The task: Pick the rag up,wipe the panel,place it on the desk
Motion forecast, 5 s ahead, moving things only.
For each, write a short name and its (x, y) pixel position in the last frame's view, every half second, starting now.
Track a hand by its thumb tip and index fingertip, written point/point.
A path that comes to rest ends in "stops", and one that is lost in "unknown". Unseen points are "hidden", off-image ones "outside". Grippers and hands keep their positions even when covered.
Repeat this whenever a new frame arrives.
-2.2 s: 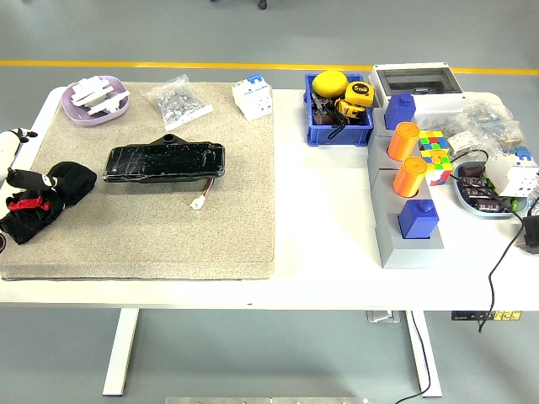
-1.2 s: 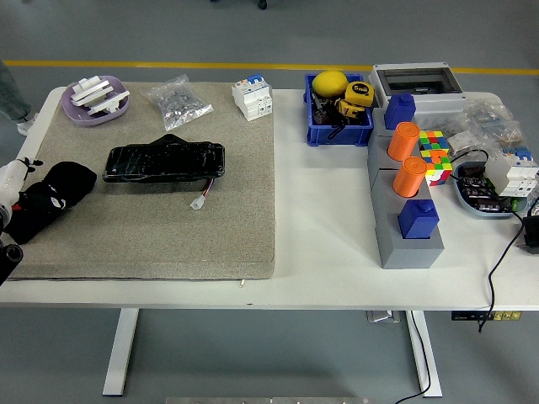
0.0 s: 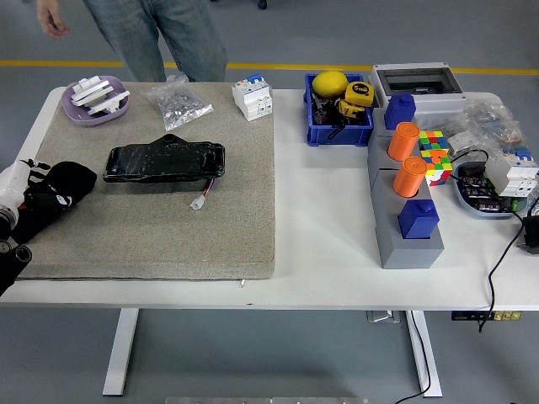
black rag with red trim: (47, 202) (47, 202) (49, 204) (49, 205) (49, 206) (46, 196) (62, 183) (79, 185) (92, 190) (108, 191) (128, 192)
glossy black panel with connector: (164, 162) (164, 162) (164, 162) (161, 169) (158, 179) (157, 183) (157, 184) stops
left robot hand: (72, 203)/(50, 167) (71, 203)/(51, 172) (69, 205)/(51, 178) (67, 204)/(50, 180) (67, 204)/(49, 181) (63, 192)/(46, 172) (78, 178)/(60, 157) (95, 181)/(77, 159) (109, 187)/(91, 164) (126, 190)/(110, 165) (145, 193)/(131, 167)
human hand on the left: (67, 32)/(61, 38) (141, 62)/(139, 71) (177, 120)/(180, 128) (167, 148)/(182, 146) (162, 157)/(181, 155) (160, 161)/(180, 159) (160, 162)/(180, 160) stops
human hand on the right: outside (259, 47)/(263, 51) (295, 52)/(297, 57) (324, 44)/(327, 46) (319, 46)/(320, 49) (311, 49)/(313, 52) stops

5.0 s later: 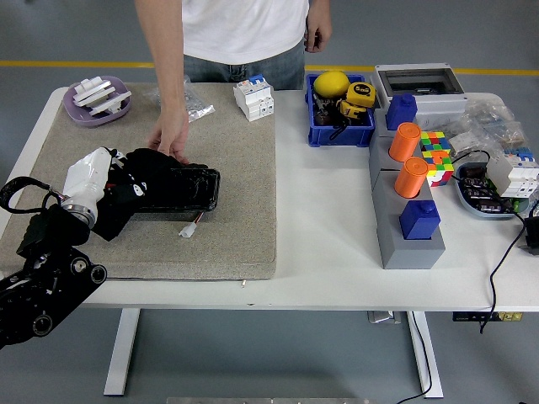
black rag with red trim: (128, 192) (152, 194) (179, 199) (194, 200) (181, 197) (160, 193) (135, 190) (114, 188) (95, 185) (111, 184) (141, 190)
left robot hand: (145, 193)/(131, 167) (168, 194)/(155, 167) (197, 202)/(185, 173) (212, 203)/(200, 173) (199, 198)/(187, 169) (176, 194)/(164, 165) (151, 191)/(139, 162) (129, 189)/(115, 160) (110, 187)/(94, 157) (127, 187)/(112, 158) (157, 194)/(145, 165)
human hand on the right: (309, 48)/(311, 51) (309, 48)/(311, 51) (308, 47)/(310, 50) (308, 46)/(310, 50) (307, 46)/(308, 50) (307, 47)/(309, 50) (307, 47)/(309, 50) (307, 47)/(309, 50) (307, 46)/(309, 50) (304, 4)/(307, 6) outside

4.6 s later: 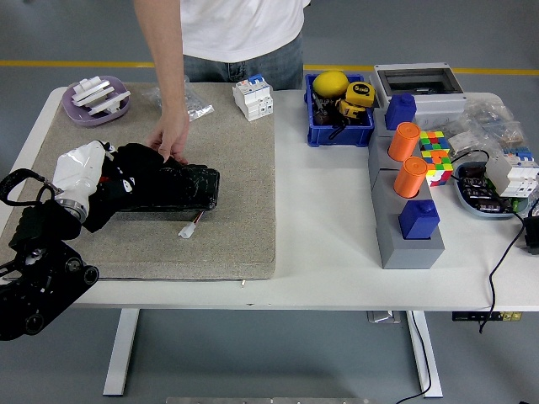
black rag with red trim: (118, 185) (147, 191) (174, 198) (178, 200) (155, 196) (128, 191) (110, 187) (112, 186) (143, 192) (171, 199) (181, 203)
left robot hand: (134, 188)/(120, 159) (163, 196)/(152, 166) (190, 205)/(181, 173) (194, 207)/(185, 176) (171, 201)/(159, 171) (144, 195)/(131, 165) (126, 191)/(112, 161) (127, 190)/(112, 160) (157, 197)/(145, 167) (185, 206)/(177, 175) (196, 210)/(188, 179)

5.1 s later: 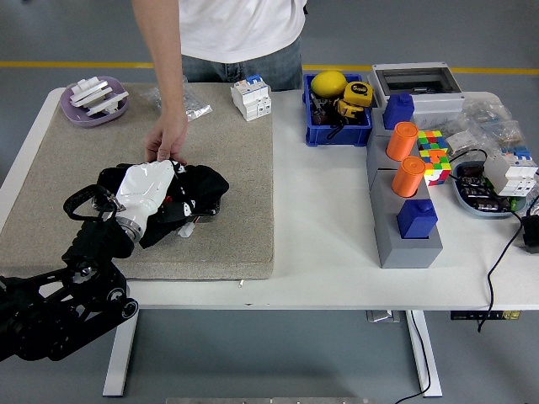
black rag with red trim: (179, 203) (154, 195) (131, 191) (109, 187) (81, 183) (56, 185) (45, 198) (46, 200) (47, 203) stops
left robot hand: (195, 210)/(186, 178) (168, 200)/(157, 170) (144, 195)/(131, 166) (121, 190)/(106, 161) (93, 183)/(76, 156) (67, 187)/(45, 159) (58, 197)/(34, 171) (59, 201)/(35, 174) (60, 205)/(38, 176) (65, 198)/(39, 170) (68, 182)/(39, 157)
human hand on the left: (162, 162)/(183, 162) (161, 162)/(182, 162) (160, 162)/(181, 162) (160, 162)/(182, 162) (161, 162)/(183, 162) (162, 161)/(183, 162) (159, 125)/(167, 146) outside outside outside outside

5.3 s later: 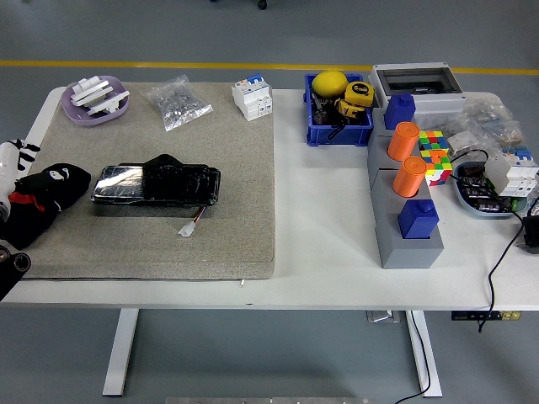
left robot hand: (69, 173)/(40, 149) (77, 138)/(44, 120) (57, 118)/(32, 105) (40, 100)/(22, 93) (33, 102)/(17, 96) (34, 107)/(17, 100) (37, 111)/(19, 104) (39, 111)/(21, 102) (38, 110)/(21, 101) (34, 107)/(16, 98) (28, 104)/(11, 95)

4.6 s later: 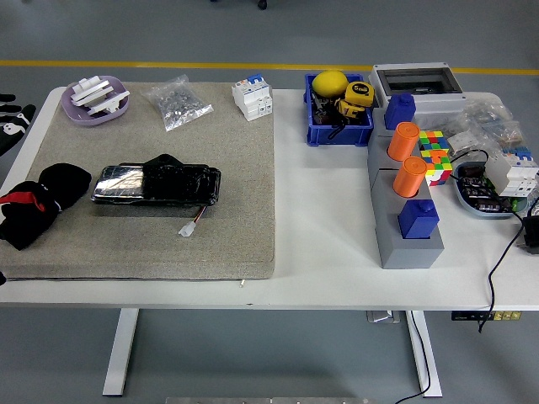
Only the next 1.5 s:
left robot hand: (33, 106)/(15, 98) (27, 103)/(10, 95) (24, 101)/(6, 92) (26, 101)/(6, 91)

